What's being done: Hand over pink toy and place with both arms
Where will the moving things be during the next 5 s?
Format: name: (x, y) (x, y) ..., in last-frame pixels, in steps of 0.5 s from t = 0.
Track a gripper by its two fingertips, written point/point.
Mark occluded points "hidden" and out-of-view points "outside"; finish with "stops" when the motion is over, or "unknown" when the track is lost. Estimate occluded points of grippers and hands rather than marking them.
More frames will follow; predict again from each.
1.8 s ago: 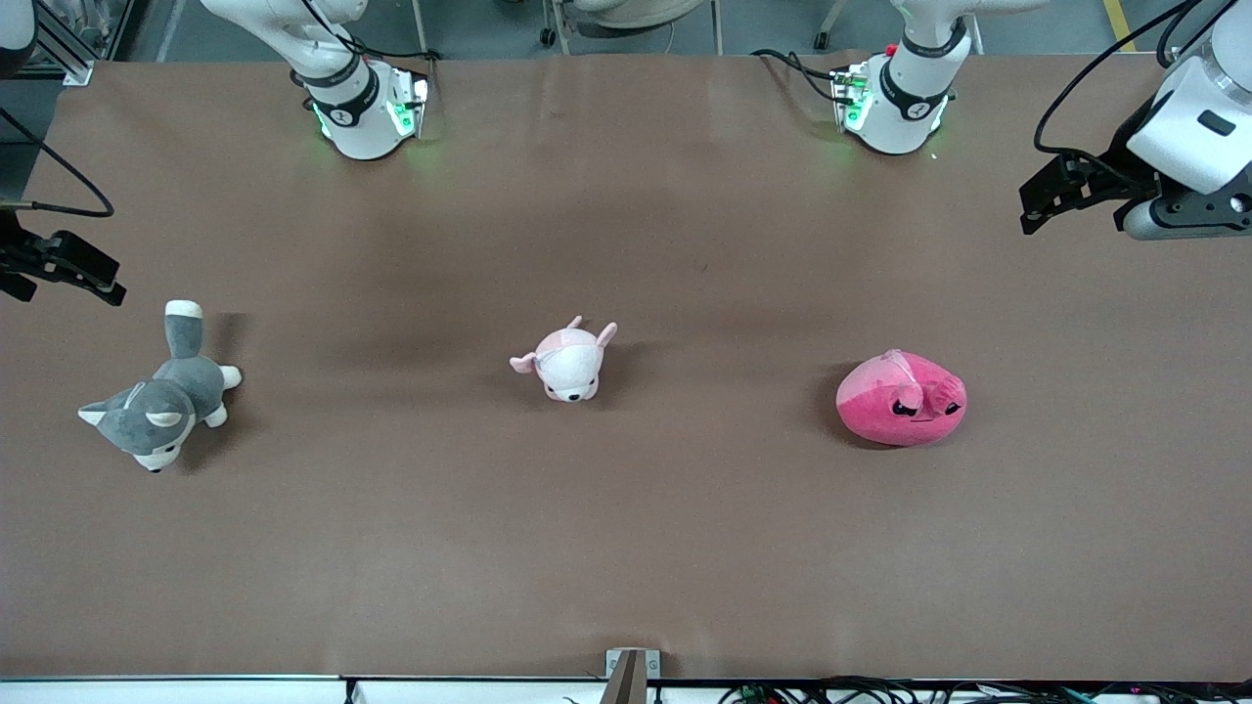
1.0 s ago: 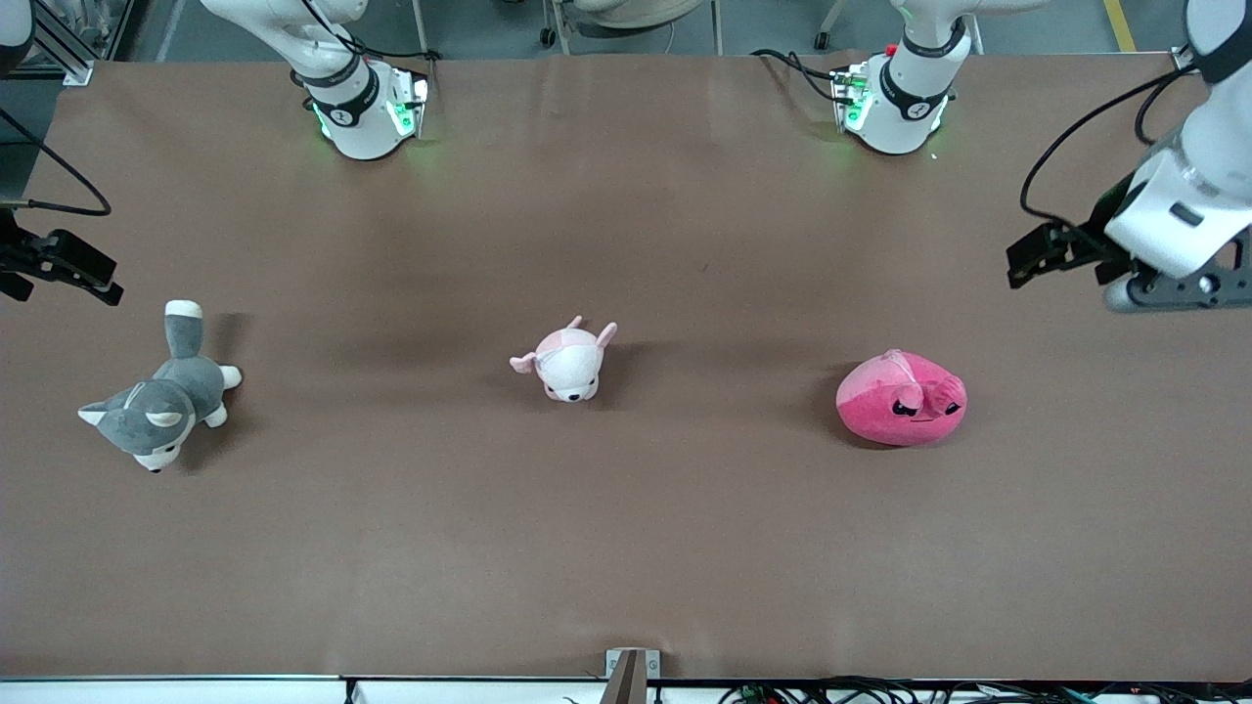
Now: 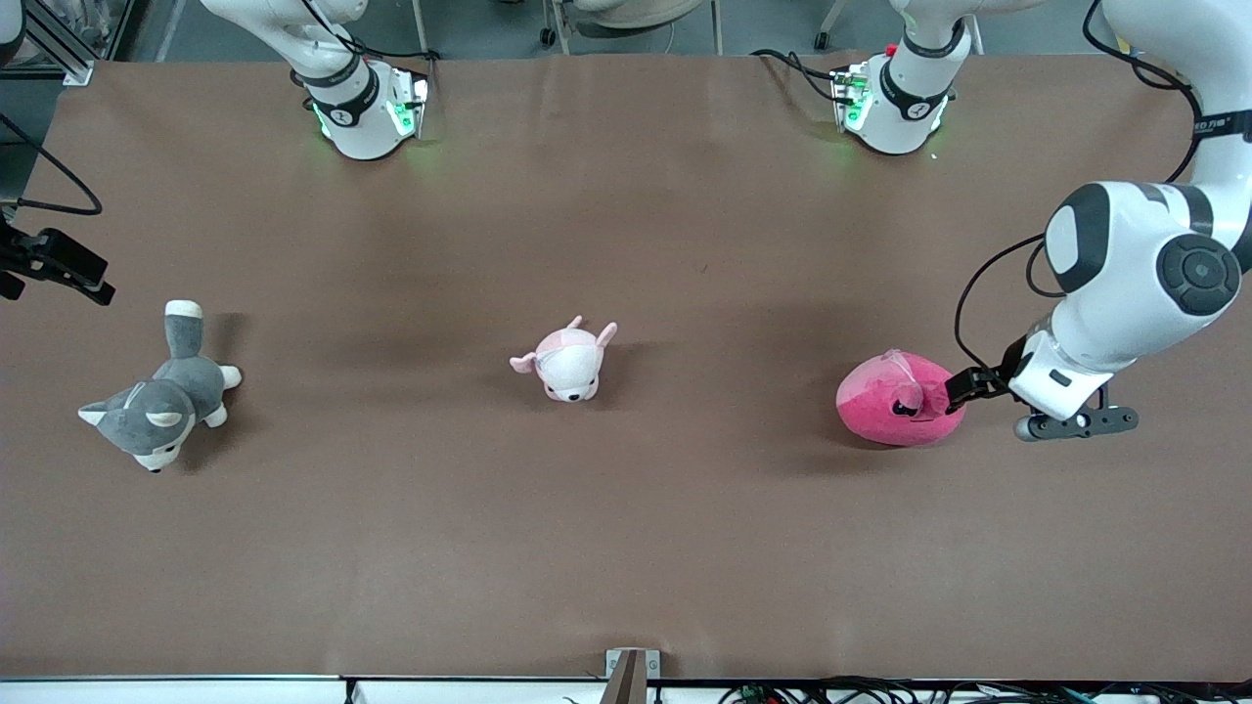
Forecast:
round hot-pink plush toy: (900, 399) (900, 399) (902, 399) (913, 402) (925, 405) (799, 374) (661, 345) (507, 337) (444, 342) (446, 339) (453, 331)
robot's left gripper: (955, 402)/(1014, 396) (947, 409)/(985, 405) (937, 406)/(972, 401) (941, 390)/(962, 387) (941, 383)/(945, 382) (855, 333)/(859, 333) (656, 317)/(660, 317) (507, 300)/(511, 300) (442, 306)/(446, 306) (433, 303)/(437, 303) (428, 297)/(432, 297)
robot's right gripper: (22, 292)/(106, 298) (15, 289)/(101, 294) (20, 287)/(104, 292) (18, 285)/(103, 291) (17, 285)/(101, 291) (16, 285)/(101, 291) (62, 280)/(135, 282) (210, 277)/(252, 266) (304, 298)/(338, 287) (339, 317)/(371, 308) (364, 317)/(397, 307)

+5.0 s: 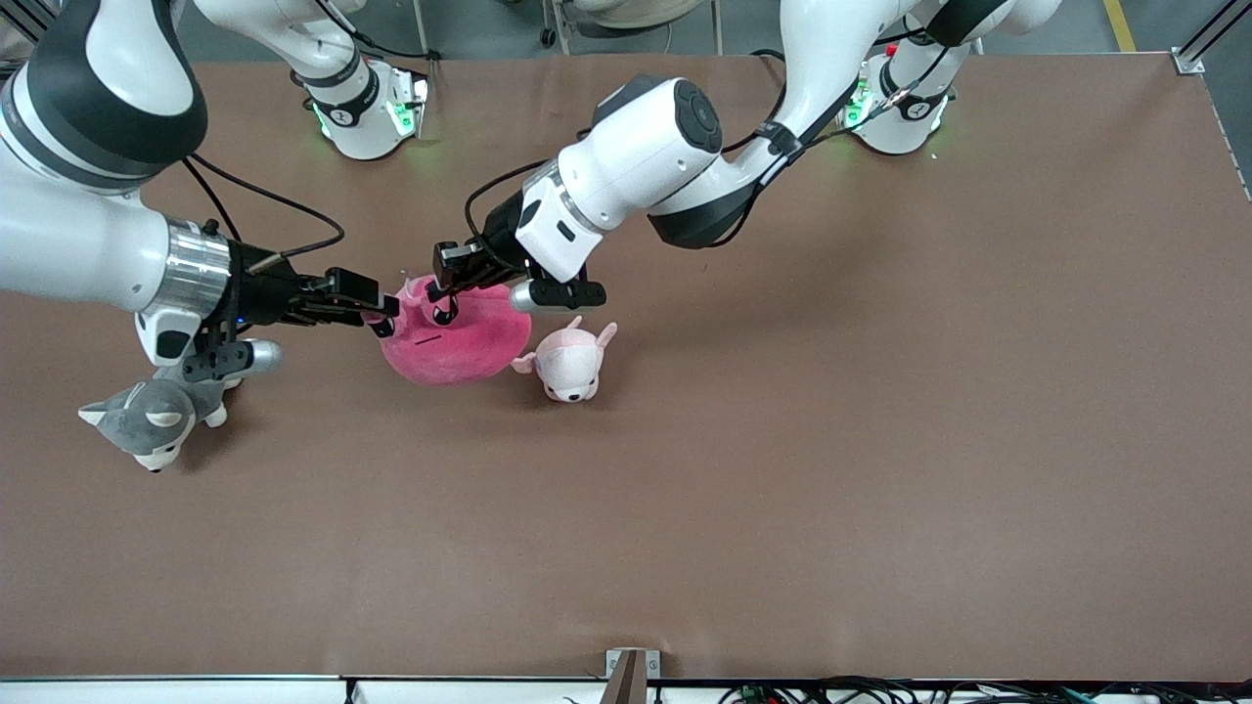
round hot-pink plush toy: (454, 330) (453, 330) (452, 330) (439, 335) (401, 349) (385, 358) (366, 373) (348, 387) stops
robot's left gripper: (428, 297)/(432, 297) (427, 295)/(431, 296) (426, 296)/(430, 296) (426, 297)/(431, 297) (419, 307)/(460, 306) (542, 383)/(604, 374) (718, 424)/(781, 401) (933, 355)/(1014, 345) (1055, 245)/(1146, 239) (1046, 225)/(1132, 219) (1056, 229)/(1144, 226)
robot's right gripper: (364, 317)/(398, 308) (381, 318)/(410, 310) (394, 316)/(400, 314) (383, 316)/(389, 315) (375, 318)/(381, 317) (311, 339)/(318, 338) (275, 369)/(280, 369) (296, 375)/(300, 376) (304, 375)/(308, 375) (311, 377)/(315, 377) (314, 382)/(319, 382)

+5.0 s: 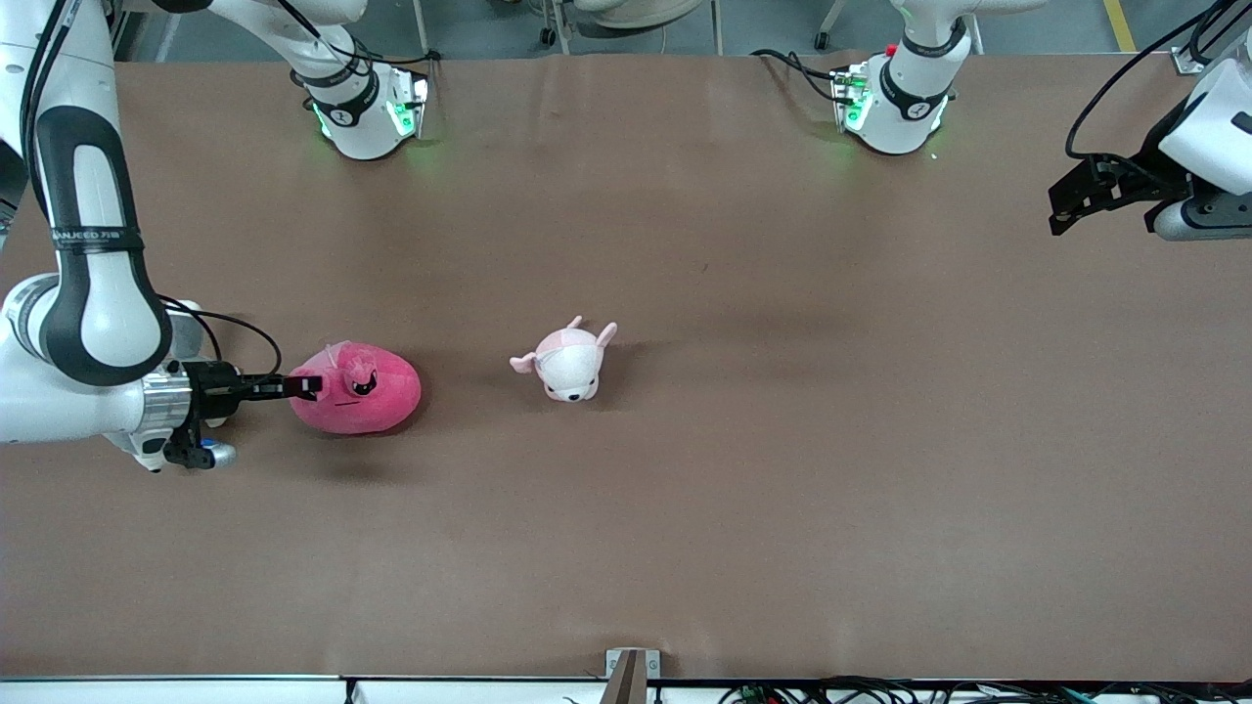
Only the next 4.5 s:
robot's left gripper: (1056, 229)/(1144, 225) (1059, 231)/(1147, 227) (1061, 231)/(1149, 227) (1071, 231)/(1159, 227) (1077, 228)/(1167, 225) (1092, 228)/(1182, 223) (1101, 222)/(1192, 219) (1100, 219)/(1191, 221) (1086, 217)/(1176, 218) (1064, 211)/(1154, 214)
robot's right gripper: (315, 382)/(319, 382) (263, 402)/(289, 404) (172, 396)/(221, 392) (74, 377)/(149, 368) outside/(81, 321) outside/(70, 311) (6, 285)/(91, 287) (25, 272)/(107, 275) stops

